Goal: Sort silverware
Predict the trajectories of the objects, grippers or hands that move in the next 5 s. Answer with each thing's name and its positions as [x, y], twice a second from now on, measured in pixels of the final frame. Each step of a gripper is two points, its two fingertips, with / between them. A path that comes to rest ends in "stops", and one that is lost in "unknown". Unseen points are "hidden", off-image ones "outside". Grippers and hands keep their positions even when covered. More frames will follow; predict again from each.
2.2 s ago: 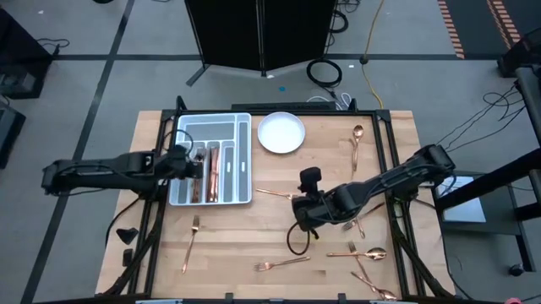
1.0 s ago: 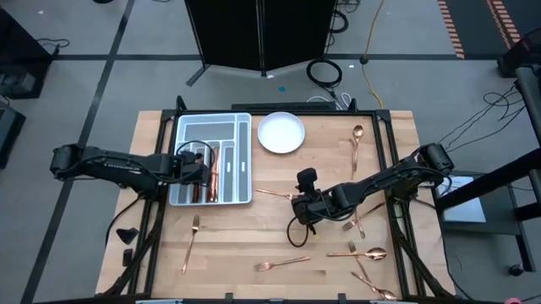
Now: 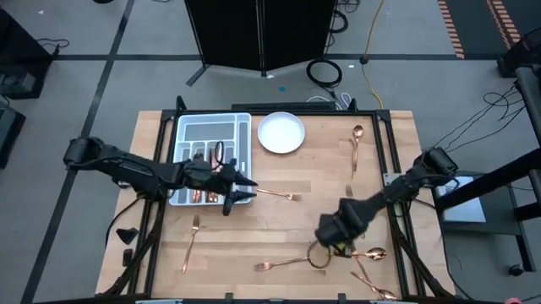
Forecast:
copper spoon: [358, 254] [358, 254] [357, 251] [356, 247] [335, 240] [300, 225] [288, 210] [280, 205] [273, 203] [248, 187] [224, 172]
robot's left gripper: [257, 185]/[257, 194] [267, 195]/[265, 204] [268, 196]/[266, 206] [268, 196]/[266, 205] [273, 191]/[273, 196] [283, 205]/[285, 207] [284, 205]/[286, 207] [282, 204]/[285, 206] [282, 205]/[283, 205] [283, 190]/[283, 190] [235, 163]/[235, 163]
robot's right gripper: [343, 236]/[344, 228] [364, 258]/[363, 248] [363, 258]/[362, 249] [363, 252]/[363, 251] [342, 238]/[342, 238] [301, 217]/[301, 217] [293, 200]/[293, 200] [286, 197]/[286, 197] [284, 197]/[284, 197] [289, 198]/[285, 191] [318, 204]/[316, 196]

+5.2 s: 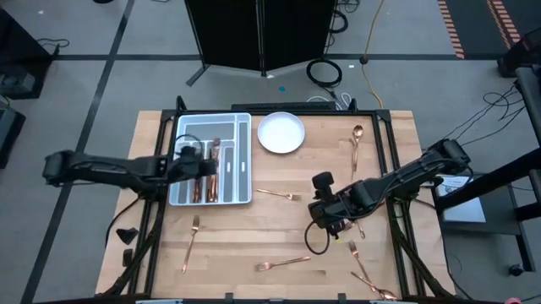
copper spoon: [214, 165] [199, 172] stops
robot's left gripper: [216, 165]/[216, 165] [198, 171]/[198, 171] [198, 177]/[201, 177] [196, 161]/[202, 162] [235, 156]/[237, 163] [240, 161]/[241, 169] stops
robot's right gripper: [317, 206]/[315, 198] [313, 207]/[311, 199] [311, 205]/[309, 198] [315, 197]/[314, 189] [344, 154]/[350, 150] [356, 156]/[363, 153] [356, 151]/[363, 149] [353, 153]/[359, 151] [353, 149]/[359, 146] [360, 154]/[366, 152] [359, 156]/[366, 154]

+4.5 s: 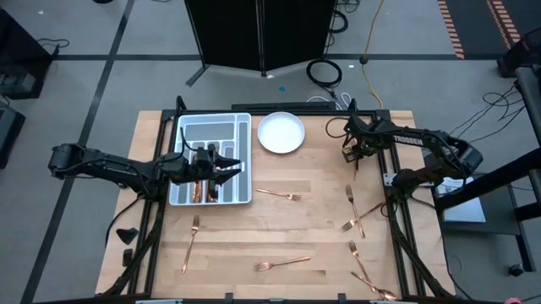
robot's right gripper: [360, 154]/[366, 152] [359, 156]/[366, 154] [357, 155]/[364, 153] [354, 153]/[360, 150] [350, 152]/[355, 150] [351, 140]/[356, 139] [348, 139]/[353, 138] [342, 144]/[347, 143] [350, 143]/[355, 142] [352, 150]/[355, 149] [352, 151]/[352, 151]

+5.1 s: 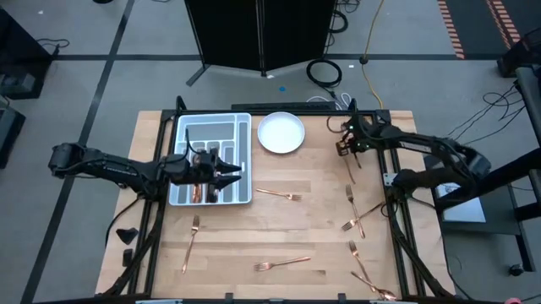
copper spoon: [353, 146] [340, 139] [303, 141] [291, 150] [286, 155] [286, 158] [285, 165] [281, 165] [262, 154] [233, 162] [205, 171]
robot's left gripper: [241, 169]/[241, 177] [243, 173]/[244, 180] [269, 172]/[271, 178] [282, 166]/[286, 172] [282, 159]/[286, 165] [285, 163]/[288, 170] [290, 171]/[291, 179] [290, 178]/[290, 178] [257, 158]/[257, 158] [200, 167]/[200, 167] [196, 179]/[196, 179]
robot's right gripper: [351, 146]/[351, 146] [339, 135]/[339, 135] [302, 142]/[302, 142] [288, 154]/[288, 154] [287, 157]/[287, 157] [286, 161]/[286, 161] [285, 169]/[285, 169] [285, 170]/[285, 169] [292, 170]/[294, 162] [290, 177]/[292, 169] [291, 180]/[293, 172]

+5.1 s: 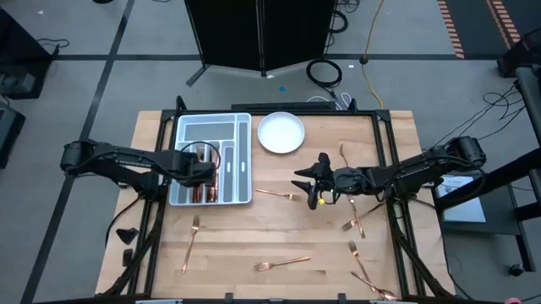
copper fork: [191, 243] [191, 243] [191, 243] [191, 243] [191, 243] [191, 243] [191, 243] [191, 243] [190, 243] [201, 238] [223, 199]
robot's left gripper: [196, 181]/[196, 181] [193, 186]/[196, 186] [197, 178]/[204, 180] [228, 197]/[233, 202] [210, 225]/[215, 231] [197, 237]/[203, 244] [190, 240]/[196, 246] [188, 236]/[195, 241] [190, 238]/[194, 241] [198, 239]/[199, 240] [224, 198]/[224, 198]
robot's right gripper: [291, 181]/[294, 173] [293, 183]/[296, 175] [293, 182]/[296, 175] [293, 185]/[296, 177] [293, 186]/[296, 179] [291, 217]/[292, 208] [286, 215]/[288, 206] stops

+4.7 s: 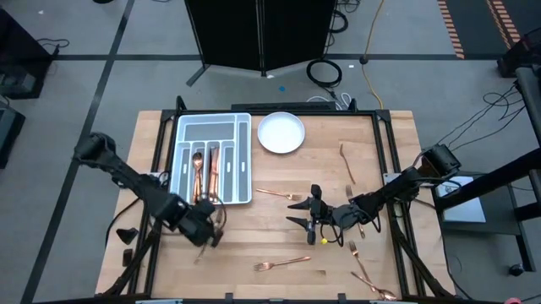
copper fork: [210, 236] [232, 175] [229, 175] stops
copper fork: [355, 210] [355, 210] [355, 210] [355, 210] [355, 210] [355, 210] [355, 210] [355, 210] [349, 201] [329, 185] [311, 183]
robot's left gripper: [212, 233]/[213, 233] [233, 179]/[233, 179] [229, 169]/[230, 169] [228, 170]/[231, 170] [241, 154]/[248, 157] [285, 169]/[287, 177] [301, 190]/[301, 200] [300, 191]/[300, 201] [300, 191]/[300, 201] [299, 191]/[300, 201] [300, 185]/[302, 195]
robot's right gripper: [286, 216]/[287, 207] [286, 216]/[287, 207] [286, 216]/[287, 207] [286, 216]/[288, 207] [291, 214]/[293, 205] [313, 212]/[314, 203] [351, 205]/[357, 200] [353, 210]/[359, 205] [351, 206]/[351, 206] [329, 176]/[329, 176] [309, 181]/[309, 180]

